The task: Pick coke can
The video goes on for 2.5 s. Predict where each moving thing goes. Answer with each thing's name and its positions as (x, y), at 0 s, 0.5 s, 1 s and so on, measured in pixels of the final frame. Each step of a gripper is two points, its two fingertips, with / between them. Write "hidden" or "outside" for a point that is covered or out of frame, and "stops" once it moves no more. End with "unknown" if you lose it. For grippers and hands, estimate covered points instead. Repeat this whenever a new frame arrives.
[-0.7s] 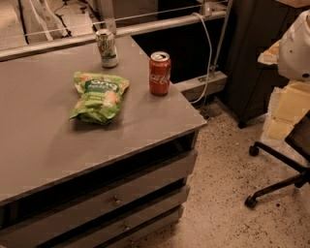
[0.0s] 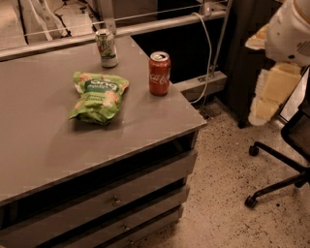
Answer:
robot gripper: (256, 122)/(248, 45) (212, 77)/(210, 7) (176, 62)/(183, 5) (155, 61)/(166, 17) (153, 69)/(161, 36) (151, 77)/(156, 56)

